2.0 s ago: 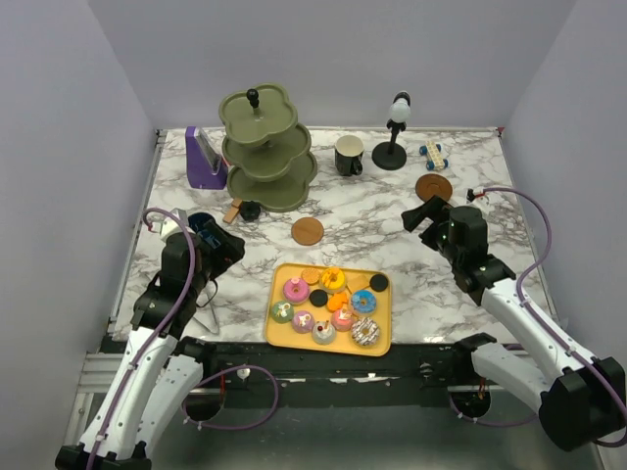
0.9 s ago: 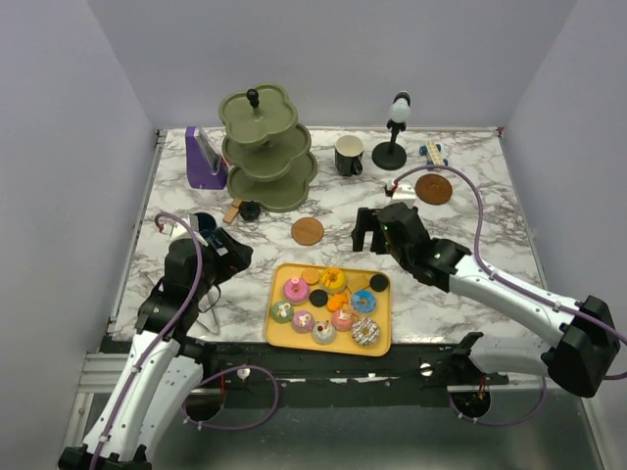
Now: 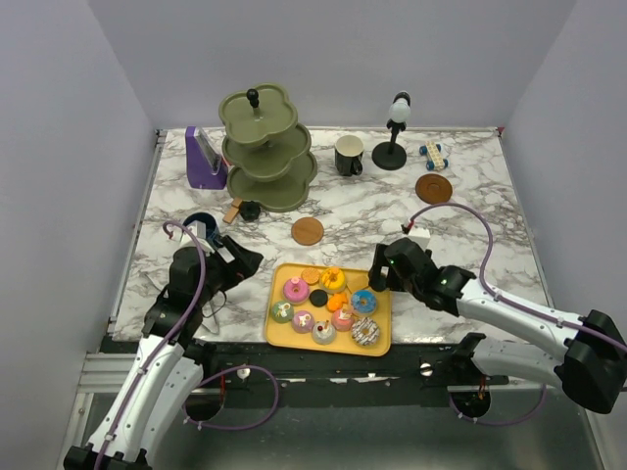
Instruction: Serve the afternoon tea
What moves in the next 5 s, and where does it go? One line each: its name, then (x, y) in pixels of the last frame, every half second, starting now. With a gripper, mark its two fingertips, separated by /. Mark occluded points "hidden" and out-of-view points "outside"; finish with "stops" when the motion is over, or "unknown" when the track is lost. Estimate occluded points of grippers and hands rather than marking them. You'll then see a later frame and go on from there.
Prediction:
robot's left gripper: (237, 267)/(261, 254) (225, 269)/(250, 254) (199, 274)/(224, 253) (207, 300)/(222, 281) (202, 301)/(217, 279) (192, 300)/(210, 273) (198, 309)/(217, 286) (215, 304)/(222, 295) (222, 301)/(224, 298) (217, 310)/(228, 298) (221, 305)/(225, 302)
robot's right gripper: (371, 273)/(401, 276) (374, 272)/(403, 278) (370, 267)/(399, 271) (369, 270)/(398, 272) (367, 270)/(395, 271) stops

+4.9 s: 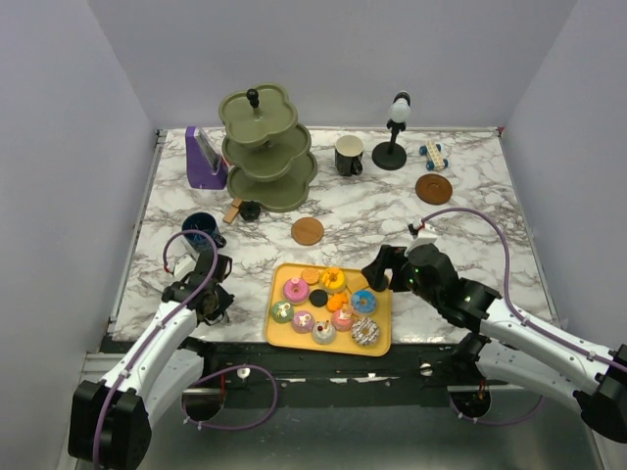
metal tongs: (186, 291) (181, 297) (171, 284) (168, 261) (232, 228) (277, 245) (265, 254) (259, 258) (254, 258) stops
robot's left gripper: (221, 306)/(225, 302) (223, 300)/(223, 300) (214, 288)/(214, 288) (203, 277)/(203, 277) (243, 263)/(243, 263) (279, 285)/(279, 285) (276, 291)/(276, 291) (273, 283)/(273, 283) (266, 282)/(272, 283) (246, 274)/(278, 273) (234, 285)/(263, 271)

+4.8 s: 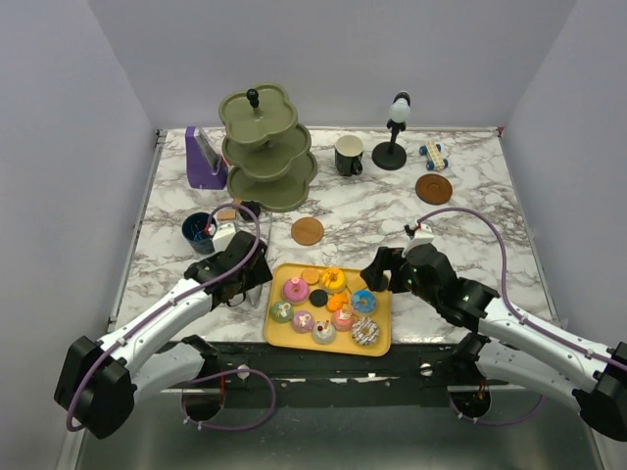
robot's left gripper: (233, 283)/(264, 272) (235, 286)/(264, 274) (238, 277)/(269, 270) (240, 277)/(269, 271) (243, 278)/(266, 273) (244, 272)/(263, 268) (242, 282)/(263, 277) (241, 286)/(269, 277) (246, 284)/(264, 278) (238, 281)/(269, 273) (240, 280)/(270, 274)

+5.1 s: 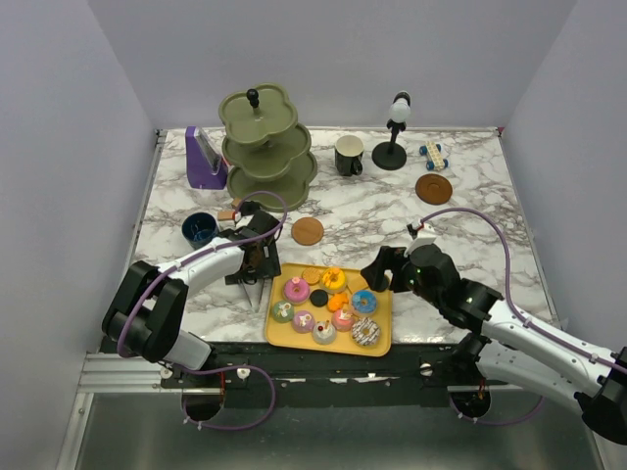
metal tongs: (250, 263) (251, 255) (251, 246) (260, 244) (291, 267) (314, 290) (313, 291) (315, 293) (315, 292) (310, 289) (294, 275)
yellow iced pastry: (333, 279) (333, 279) (333, 279) (333, 279) (333, 279) (333, 279) (334, 279) (335, 279) (334, 278) (331, 272) (315, 253)
robot's left gripper: (240, 280)/(270, 275) (247, 281)/(265, 277) (246, 269)/(261, 266) (247, 258)/(264, 255) (280, 272)/(296, 281) (293, 290)/(311, 303) (293, 291)/(314, 305) (297, 295)/(316, 310) (296, 298)/(315, 311) (299, 300)/(313, 310) (284, 285)/(298, 292)
robot's right gripper: (363, 271)/(391, 269) (363, 270)/(391, 269) (363, 270)/(391, 269) (363, 263)/(391, 261) (368, 260)/(397, 259) (374, 259)/(403, 259) stops

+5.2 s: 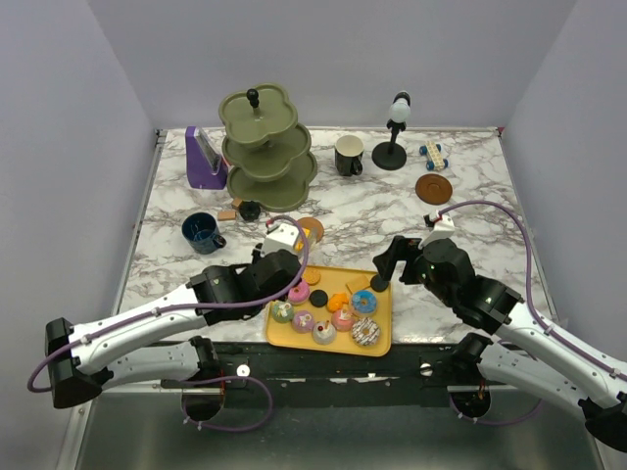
metal tongs: (281, 264) (281, 230) (288, 211) (290, 203) (289, 202) (288, 201) (288, 199) (299, 227) (311, 256) (325, 292) (334, 318)
yellow iced pastry: (302, 239) hidden hidden hidden hidden hidden hidden hidden (287, 192) stops
robot's left gripper: (272, 273)/(286, 278) (270, 248)/(283, 251) (280, 224)/(293, 226) (278, 211)/(291, 214) (276, 213)/(289, 215) (273, 212)/(293, 216) (273, 208)/(296, 212) (276, 234)/(300, 240) (289, 264)/(312, 277) (314, 307)/(329, 328) (317, 331)/(329, 353)
robot's right gripper: (376, 258)/(406, 258) (375, 257)/(405, 257) (374, 258)/(404, 258) (375, 258)/(404, 257) (374, 258)/(404, 258) (373, 259)/(403, 258) (371, 258)/(401, 258) (367, 257)/(397, 257) (369, 255)/(399, 255) (384, 242)/(414, 243) (396, 238)/(428, 242)

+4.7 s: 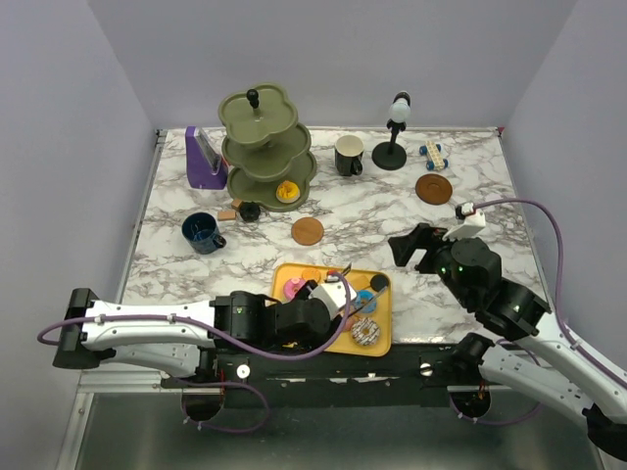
metal tongs: (331, 306) (336, 327) (340, 347) (340, 347) (341, 347) (341, 347) (332, 320) (313, 271) (304, 224) (310, 193) (307, 179)
white chocolate-striped donut: (365, 332) (365, 332) (365, 332) (366, 332) (367, 332) (368, 331) (368, 299) hidden hidden hidden hidden
robot's left gripper: (315, 312)/(330, 332) (317, 343)/(328, 365) (318, 351)/(328, 374) (311, 347)/(323, 371) (313, 349)/(324, 371) (315, 352)/(323, 370) (312, 333)/(321, 349) (289, 274)/(303, 284) (296, 234)/(310, 240) (305, 205)/(318, 209) (296, 192)/(309, 195)

